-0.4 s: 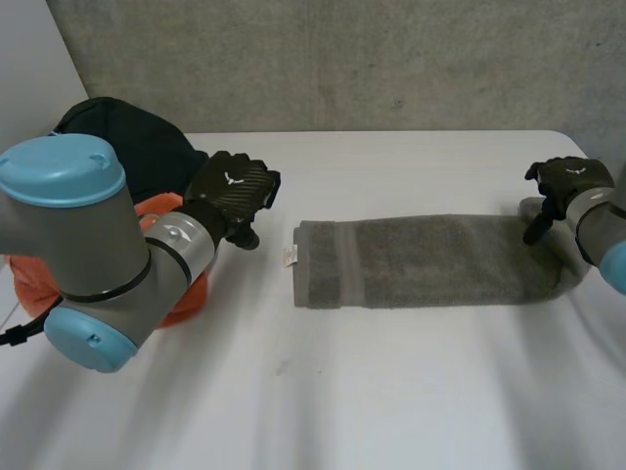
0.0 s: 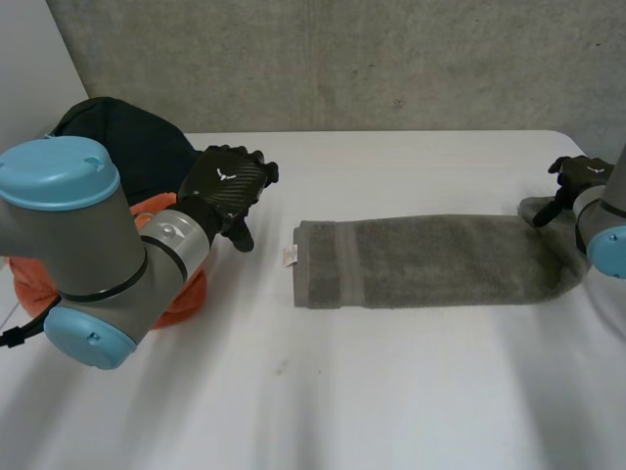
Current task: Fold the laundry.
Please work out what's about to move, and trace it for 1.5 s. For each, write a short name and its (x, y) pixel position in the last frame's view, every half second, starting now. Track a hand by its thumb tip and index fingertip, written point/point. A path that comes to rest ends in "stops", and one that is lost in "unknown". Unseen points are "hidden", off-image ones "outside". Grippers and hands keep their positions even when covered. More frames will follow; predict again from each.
gray towel: (440, 259) (438, 259) (409, 259) (379, 259)
left robot hand: (246, 248)/(274, 179) (242, 246)/(269, 178) (240, 237)/(267, 164) (238, 229)/(264, 150)
right robot hand: (537, 222)/(551, 171) (544, 221)/(546, 204) (461, 247)/(447, 196) (379, 272)/(348, 189)

